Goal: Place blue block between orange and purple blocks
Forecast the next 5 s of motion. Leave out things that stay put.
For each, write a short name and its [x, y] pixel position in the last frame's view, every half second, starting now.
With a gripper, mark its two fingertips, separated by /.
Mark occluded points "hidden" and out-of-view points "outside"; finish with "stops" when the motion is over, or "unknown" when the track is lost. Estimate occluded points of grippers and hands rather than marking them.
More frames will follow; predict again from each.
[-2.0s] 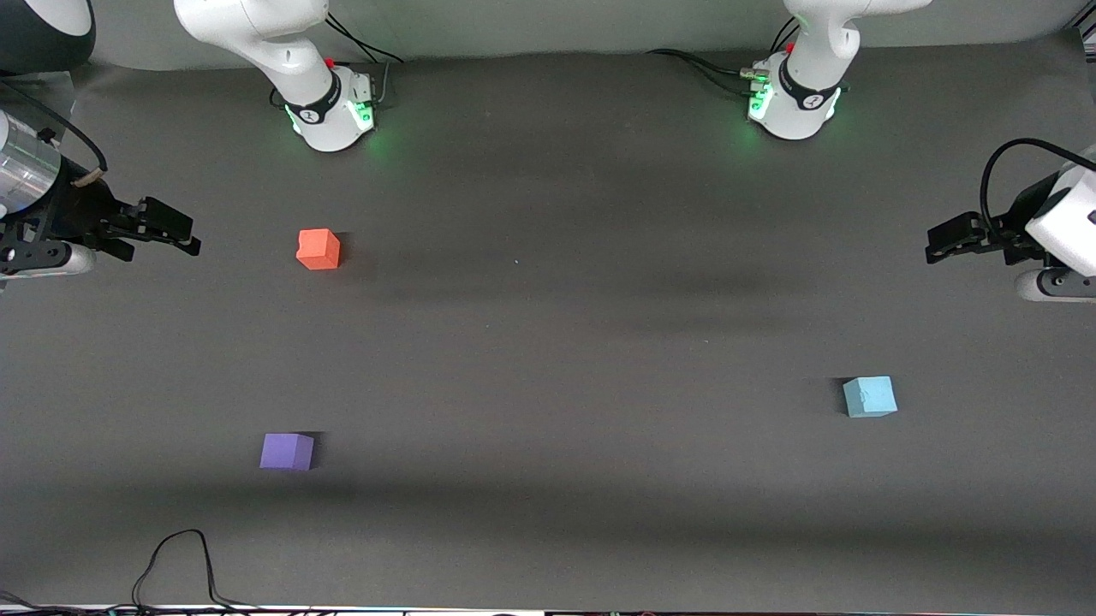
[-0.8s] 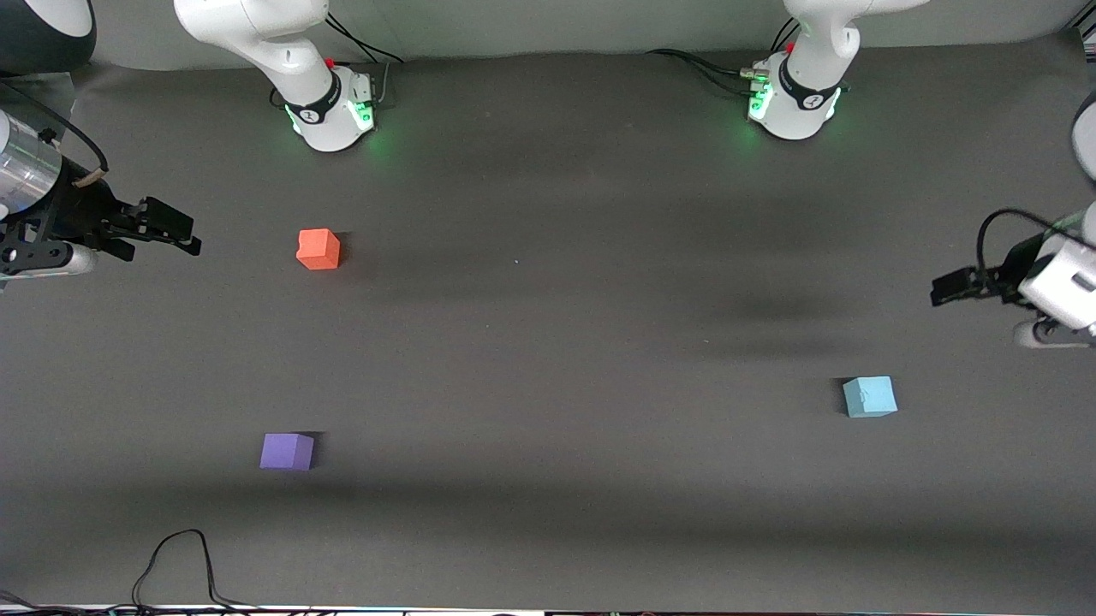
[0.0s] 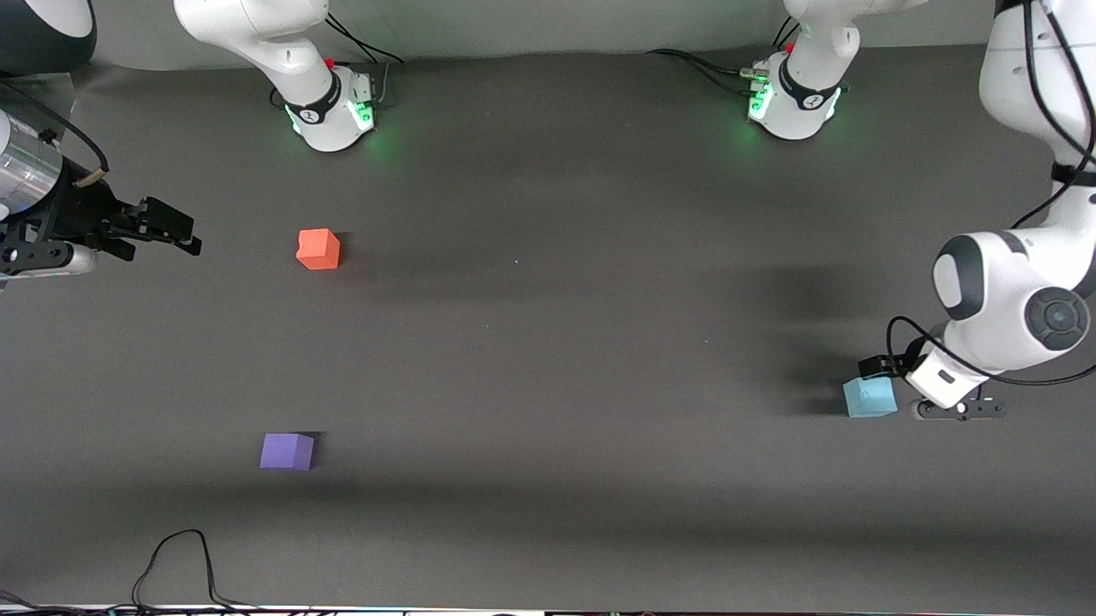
light blue block: [870, 397] [870, 397] [870, 397] [878, 398] [916, 386] [930, 349] hidden [526, 279] hidden [519, 308] [519, 308]
robot's left gripper: [866, 375]/[916, 374] [852, 388]/[900, 387] [851, 393]/[896, 392] [859, 396]/[887, 395] [911, 382]/[943, 380] [873, 337]/[910, 336] [611, 293]/[645, 289] [504, 278]/[534, 276] [501, 297]/[526, 295] [505, 306]/[529, 304] [496, 306]/[539, 302]

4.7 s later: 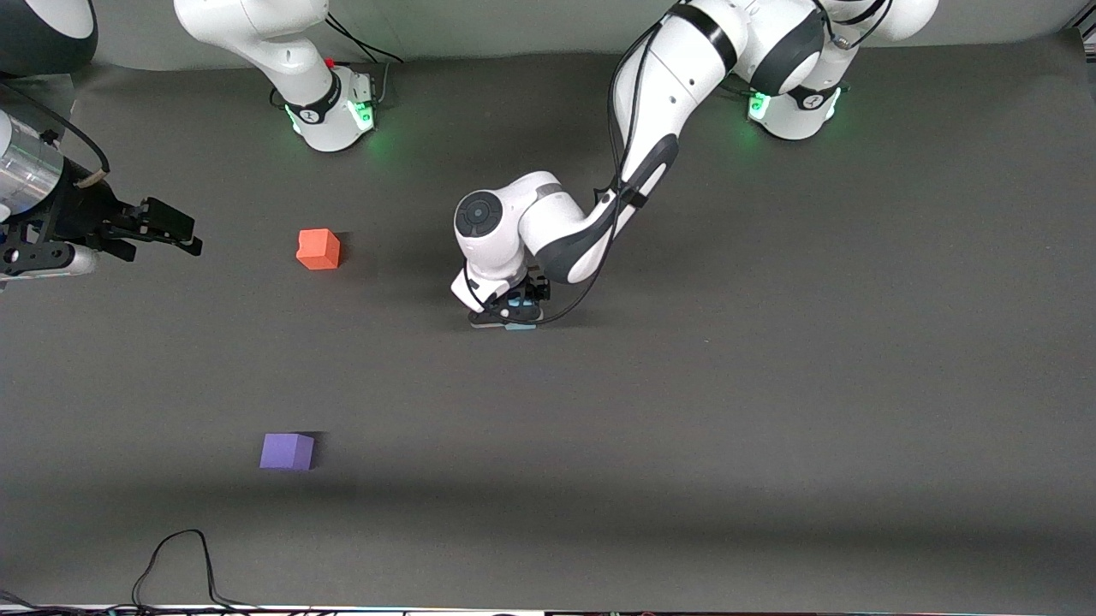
robot's left gripper: [502, 306]/[533, 304] [499, 304]/[545, 298] [648, 370]/[705, 355] [857, 338]/[919, 329] [935, 293]/[1005, 290] [931, 266]/[1004, 265] [934, 261]/[1008, 261] [931, 259]/[1005, 259] stops
robot's right gripper: [136, 255]/[197, 250] [136, 255]/[197, 250] [149, 254]/[211, 247] [305, 218]/[369, 215] [487, 203]/[549, 210] [504, 244]/[559, 247] [489, 289]/[534, 284] [490, 304]/[533, 301] [493, 306]/[536, 303] [501, 315]/[537, 313] [506, 319]/[530, 318]

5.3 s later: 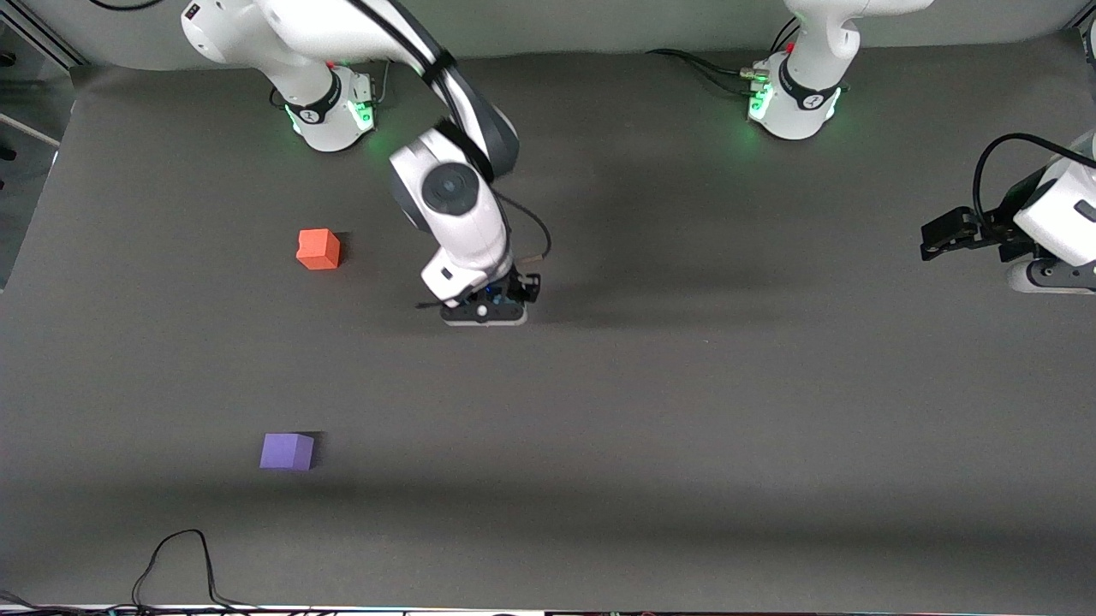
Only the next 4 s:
light blue block: hidden [452, 235] [366, 253] [281, 271] [195, 289] [264, 320] [310, 343] stops
robot's right gripper: [494, 307]/[520, 306] [431, 234]/[465, 234] [347, 257]/[382, 259] [182, 300]/[213, 300] [177, 298]/[207, 297] [256, 340]/[281, 340] [298, 350]/[320, 348] [300, 352]/[322, 349] [268, 347]/[310, 343]

